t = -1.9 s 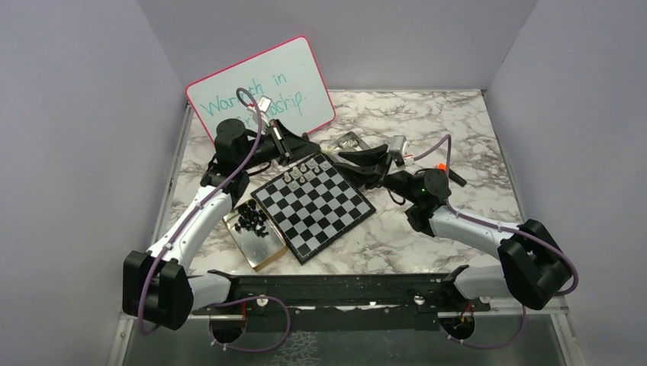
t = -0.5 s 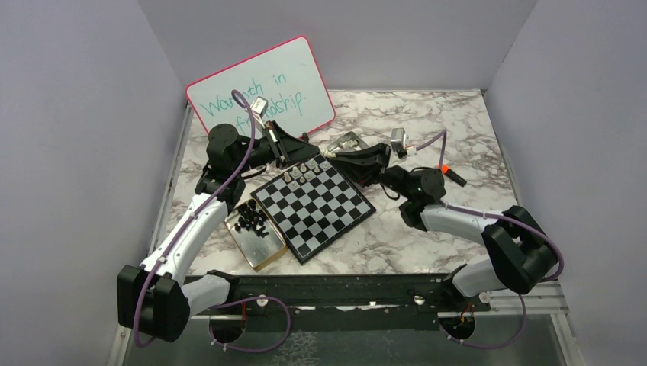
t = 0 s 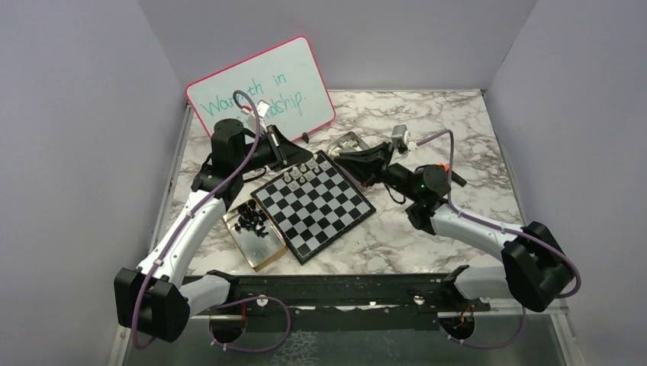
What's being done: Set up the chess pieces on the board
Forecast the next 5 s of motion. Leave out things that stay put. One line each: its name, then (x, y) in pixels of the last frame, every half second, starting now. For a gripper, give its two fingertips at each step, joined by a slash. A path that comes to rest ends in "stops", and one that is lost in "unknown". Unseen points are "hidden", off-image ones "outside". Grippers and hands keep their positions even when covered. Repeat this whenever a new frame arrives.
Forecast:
white chess piece: (314, 156) hidden hidden hidden hidden hidden hidden (285, 190) stops
robot's left gripper: (311, 153)/(311, 153) (286, 171)/(286, 171) (282, 183)/(282, 183) (285, 187)/(285, 187) (285, 187)/(285, 187) (285, 188)/(286, 188) (283, 185)/(289, 185) (271, 165)/(298, 166) (254, 168)/(284, 172) (240, 169)/(273, 172) (238, 168)/(270, 171)
robot's right gripper: (336, 155)/(336, 154) (352, 165)/(353, 165) (357, 172)/(358, 172) (359, 171)/(360, 171) (360, 172)/(360, 171) (360, 172)/(361, 171) (359, 174)/(360, 174) (355, 168)/(356, 168) (344, 149)/(345, 148) (332, 141)/(333, 141) (323, 152)/(324, 151)

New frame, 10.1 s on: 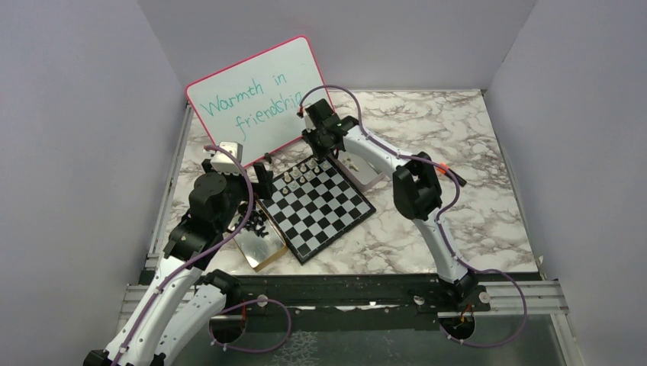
robot's left gripper: (238, 168)/(271, 171) (238, 168)/(271, 171) (239, 168)/(271, 171) (239, 168)/(272, 171) (241, 169)/(273, 171) (263, 178)/(292, 184) (258, 176)/(287, 182) (255, 176)/(284, 181) stops
robot's right gripper: (315, 157)/(319, 154) (316, 157)/(318, 156) (317, 158)/(319, 157) (316, 159)/(320, 156) (317, 150)/(323, 146) (346, 139)/(354, 136) (345, 154)/(353, 149) (346, 157)/(353, 153) (347, 150)/(355, 147) (342, 154)/(347, 151) (343, 160)/(348, 158)

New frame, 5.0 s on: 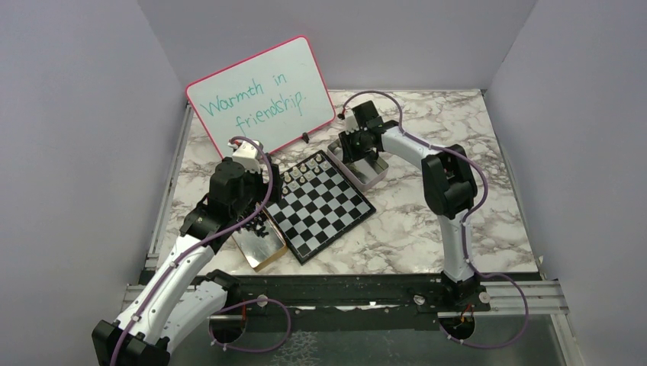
white chess pawn: (352, 165) (352, 165) (352, 165) (352, 165) (352, 165) (352, 165) hidden (341, 162) (335, 162) stops
robot's left gripper: (253, 174)/(282, 179) (252, 174)/(282, 179) (253, 174)/(281, 179) (252, 175)/(281, 180) (252, 175)/(281, 180) (252, 175)/(281, 180) (262, 178)/(288, 182) (290, 172)/(306, 171) (313, 158)/(321, 155) (323, 156)/(329, 153) (323, 158)/(330, 155)
robot's right gripper: (344, 162)/(349, 160) (342, 159)/(348, 155) (347, 156)/(348, 155) (346, 151)/(353, 149) (345, 153)/(351, 151) (346, 154)/(349, 153) (352, 153)/(355, 152) (349, 157)/(351, 156) (336, 164)/(337, 162) stops

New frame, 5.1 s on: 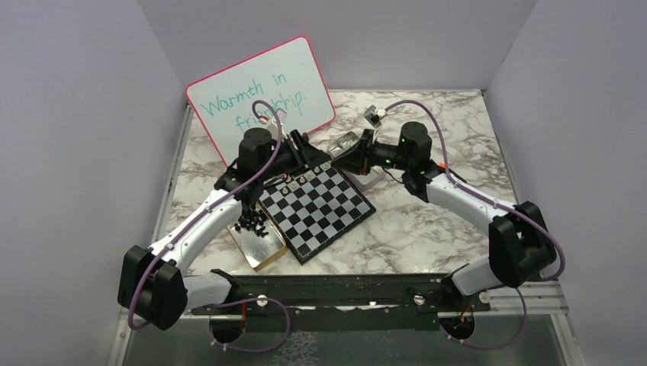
robot's left gripper: (324, 160)/(330, 156) (327, 160)/(332, 157) (332, 159)/(333, 159) (325, 165)/(325, 165) (295, 167)/(295, 167) (272, 183)/(272, 183) (274, 189)/(274, 189) (276, 190)/(276, 190) (276, 192)/(276, 192) (275, 192)/(278, 191) (273, 183)/(280, 182)
robot's right gripper: (332, 163)/(333, 161) (333, 163)/(334, 161) (333, 163)/(334, 161) (334, 168)/(338, 161) (334, 176)/(344, 162) (336, 181)/(348, 168) (336, 181)/(348, 168) (337, 181)/(350, 169) stops

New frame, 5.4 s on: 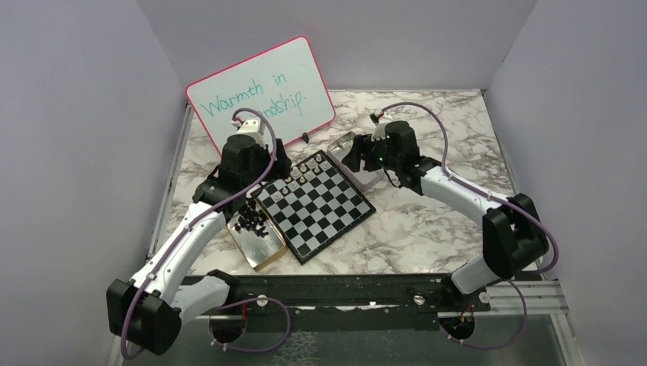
white chess pawn: hidden (356, 169) (356, 169) (359, 166) (348, 152) (336, 138) (327, 133) (329, 134) (329, 140) (328, 147) (328, 153)
robot's left gripper: (264, 162)/(290, 161) (257, 174)/(286, 177) (255, 174)/(285, 178) (251, 174)/(280, 176) (271, 167)/(293, 166) (291, 156)/(304, 153) (313, 147)/(322, 143) (326, 144)/(331, 141) (333, 136)/(333, 136) (329, 142)/(329, 142) (325, 152)/(325, 152)
robot's right gripper: (344, 160)/(361, 156) (346, 158)/(357, 154) (348, 167)/(357, 163) (354, 161)/(359, 159) (351, 144)/(355, 144) (338, 137)/(339, 140) (330, 130)/(330, 133) (331, 129)/(331, 132) (332, 129)/(332, 132) (335, 143)/(335, 147) (334, 150)/(339, 151)

